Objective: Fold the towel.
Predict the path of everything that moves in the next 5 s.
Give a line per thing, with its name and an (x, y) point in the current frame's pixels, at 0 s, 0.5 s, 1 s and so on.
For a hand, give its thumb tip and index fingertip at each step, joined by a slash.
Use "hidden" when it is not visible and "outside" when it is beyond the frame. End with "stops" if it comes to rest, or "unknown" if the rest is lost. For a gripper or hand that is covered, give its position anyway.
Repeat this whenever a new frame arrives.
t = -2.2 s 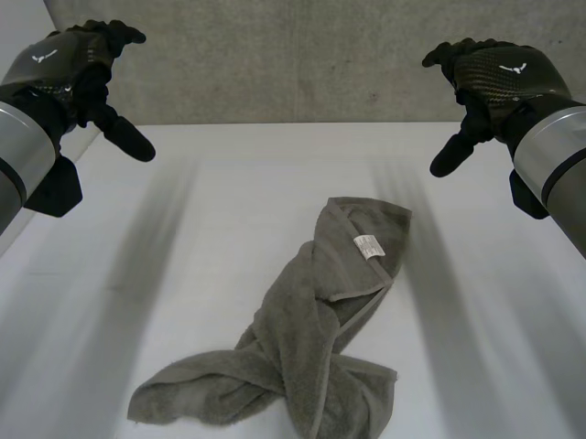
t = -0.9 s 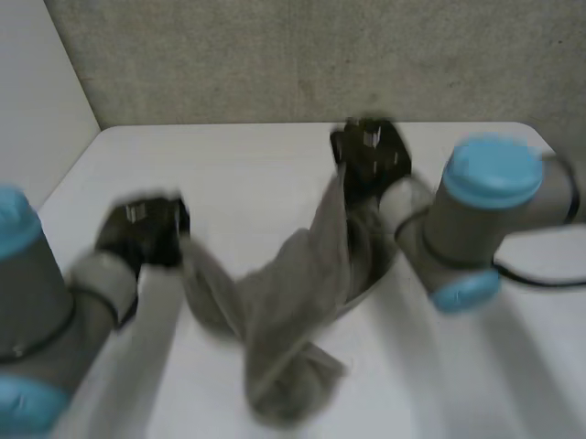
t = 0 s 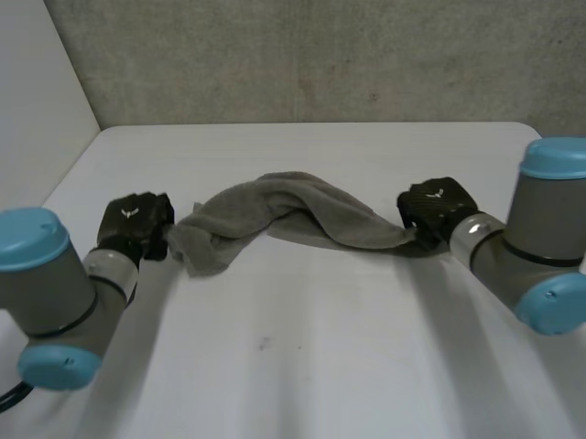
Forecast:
gray towel: (293, 219) (298, 257) (298, 265) (298, 254) (298, 240) (300, 191) (316, 83) (335, 252) (341, 257) (346, 261) (358, 271)
left robot hand: (165, 249)/(170, 233) (167, 310)/(197, 228) (204, 283)/(234, 217) (210, 239)/(233, 193) (205, 195)/(223, 165) (200, 150)/(212, 131) (202, 149)/(212, 127) (234, 309)/(247, 287) (226, 301)/(238, 283) (218, 292)/(229, 278) (212, 271)/(222, 259)
right robot hand: (421, 241)/(407, 227) (472, 261)/(456, 247) (481, 245)/(464, 232) (475, 212)/(459, 198) (466, 177)/(452, 162) (459, 137)/(447, 121) (463, 124)/(457, 104) (498, 260)/(485, 248) (509, 258)/(496, 247) (519, 257)/(506, 246) (542, 294)/(499, 253)

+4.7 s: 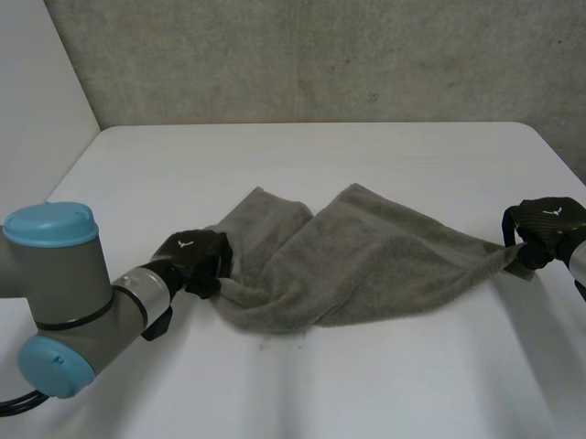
gray towel: (348, 262) (364, 277) (371, 282) (351, 220) (302, 64) (307, 194) (309, 210) stops
left robot hand: (215, 289)/(225, 276) (209, 259)/(220, 247) (212, 232)/(225, 221) (210, 175)/(223, 161) (179, 18)/(190, 5) (210, 241)/(221, 230) (211, 264)/(223, 253) (205, 240)/(216, 230) (201, 226)/(212, 217) (202, 229)/(212, 220) (201, 233)/(211, 225)
right robot hand: (523, 257)/(510, 245) (555, 318)/(492, 258) (469, 279)/(406, 211) (407, 145)/(373, 104) outside (374, 221)/(353, 204) (385, 250)/(368, 215) (421, 259)/(405, 226) (439, 264)/(423, 235) (428, 251)/(415, 232) (446, 202)/(434, 191)

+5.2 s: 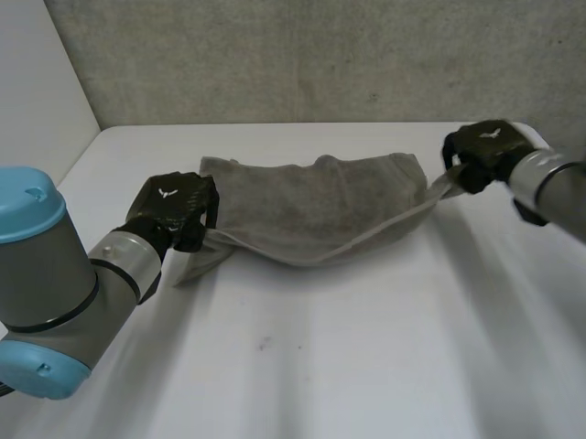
gray towel: (313, 210) (343, 240) (348, 240) (352, 241) (353, 241) (349, 232) (344, 244) (331, 208) (316, 159) (312, 167) (325, 261)
left robot hand: (201, 235)/(211, 227) (223, 304)/(234, 295) (210, 308)/(226, 285) (198, 312)/(218, 275) (204, 295)/(218, 276) (179, 256)/(189, 244) (111, 234)/(123, 221) (113, 199)/(124, 187) (135, 159)/(144, 148) (131, 177)/(139, 166) (87, 280)/(98, 269)
right robot hand: (461, 178)/(449, 167) (532, 248)/(516, 238) (544, 249)/(530, 237) (555, 250)/(543, 237) (552, 256)/(541, 242) (559, 256)/(547, 243) outside outside outside (509, 169)/(495, 155) (570, 247)/(553, 235)

